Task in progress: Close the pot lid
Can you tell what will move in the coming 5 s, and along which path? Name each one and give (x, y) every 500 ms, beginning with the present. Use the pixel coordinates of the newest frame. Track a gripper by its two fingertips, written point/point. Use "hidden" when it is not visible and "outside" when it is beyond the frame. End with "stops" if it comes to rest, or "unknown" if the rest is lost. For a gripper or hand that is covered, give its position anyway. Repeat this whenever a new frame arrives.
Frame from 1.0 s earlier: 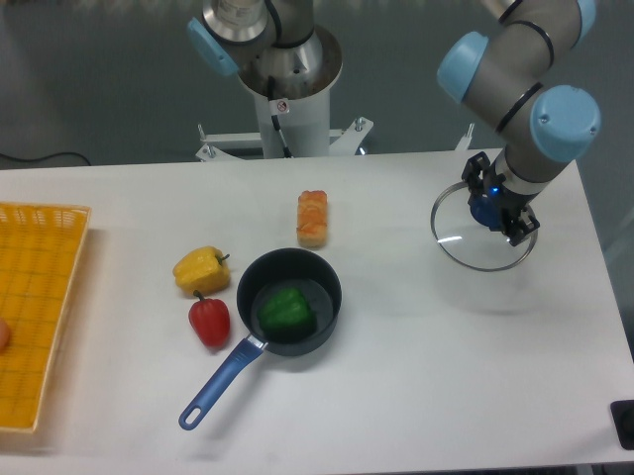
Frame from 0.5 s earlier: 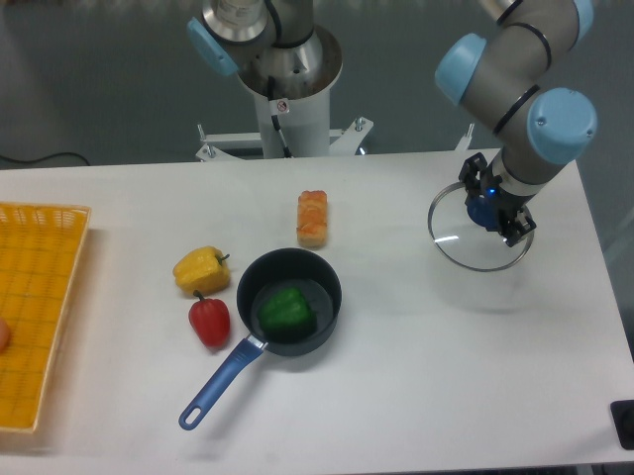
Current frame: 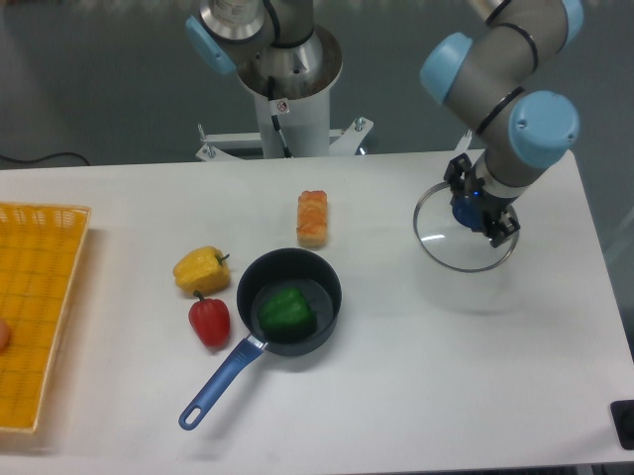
glass lid with blue knob: (466, 226) (419, 243) (357, 259) (311, 268) (290, 276) (288, 287) (288, 290) (287, 294) stops
gripper: (476, 231)/(456, 203) (428, 248)/(408, 220) (367, 264)/(347, 235) (320, 269)/(300, 241) (298, 278)/(278, 250) (296, 291)/(275, 263) (297, 295)/(277, 268) (297, 297)/(277, 270) stops

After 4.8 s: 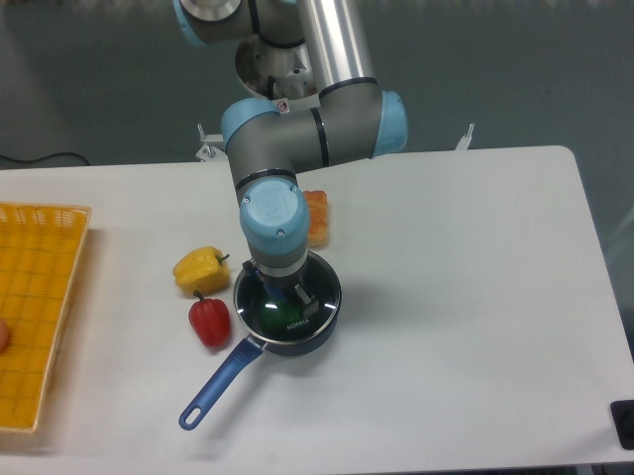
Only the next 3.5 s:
gripper: (294, 300)/(274, 273) (294, 299)/(273, 272) (296, 299)/(276, 272) (301, 302)/(274, 267) (303, 303)/(271, 263) (306, 295)/(273, 255) (375, 275)/(338, 235) (459, 253)/(428, 208)

